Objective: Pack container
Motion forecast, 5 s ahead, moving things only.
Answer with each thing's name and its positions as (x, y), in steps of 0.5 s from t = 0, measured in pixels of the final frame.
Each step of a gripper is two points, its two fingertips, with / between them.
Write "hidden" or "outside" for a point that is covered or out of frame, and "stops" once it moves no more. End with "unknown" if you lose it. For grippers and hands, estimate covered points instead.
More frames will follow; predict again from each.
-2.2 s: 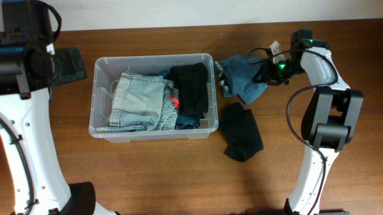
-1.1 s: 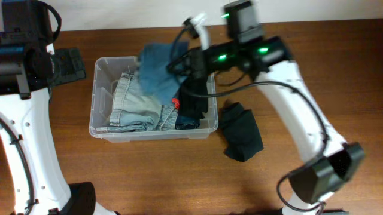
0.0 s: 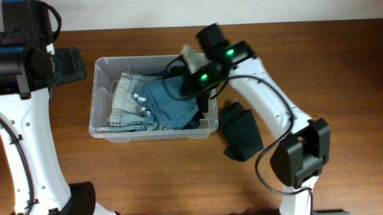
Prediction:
small black garment: (241, 132) (241, 132) (241, 132) (241, 132) (241, 132) (241, 132) (241, 132) (242, 132) (251, 91) (172, 67) (134, 83)
robot's right gripper: (180, 93)/(180, 93) (167, 111)/(168, 110) (170, 89)/(170, 89) (175, 96)/(176, 96) (182, 81)/(208, 68) (285, 67)/(313, 72) (256, 115)/(277, 119) (242, 125)/(248, 125) (251, 91)/(251, 91) (175, 54)/(175, 54) (130, 80)/(131, 80)

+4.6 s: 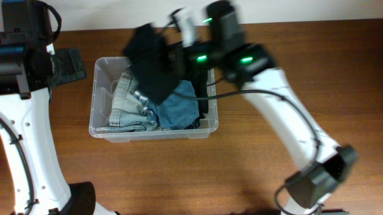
blue folded garment: (168, 104) (168, 104) (168, 104) (168, 104) (168, 104) (168, 104) (168, 104) (169, 105) (181, 109) stops
small black garment: (151, 63) (129, 88) (129, 89) (130, 91) (130, 93) (130, 94) (130, 95) (132, 95) (142, 102) stops
clear plastic bin: (154, 97) (154, 97) (154, 97) (154, 97) (154, 97) (154, 97) (154, 98) (155, 98) (166, 103) stops
robot's right gripper: (151, 60)/(151, 59) (128, 78)/(128, 78) (125, 74)/(125, 74) (124, 80)/(127, 81) (145, 67)/(151, 69) (142, 101)/(142, 101) (133, 85)/(133, 85) (125, 88)/(125, 87) (135, 104)/(148, 91) (215, 44)/(251, 26) (274, 67)/(317, 54)

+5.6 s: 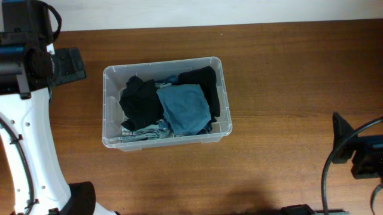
robot's left gripper: (30, 79)/(74, 67) (30, 79)/(74, 67) (30, 79)/(74, 67) (30, 79)/(74, 67) (30, 79)/(74, 67) (30, 79)/(74, 68) (21, 67)/(68, 56) (70, 133)/(108, 127) (87, 151)/(121, 147) (96, 146)/(129, 144) (96, 146)/(128, 144)
robot's right gripper: (333, 111)/outside (282, 118)/(320, 111) (268, 140)/(301, 132) (263, 145)/(293, 138) stops

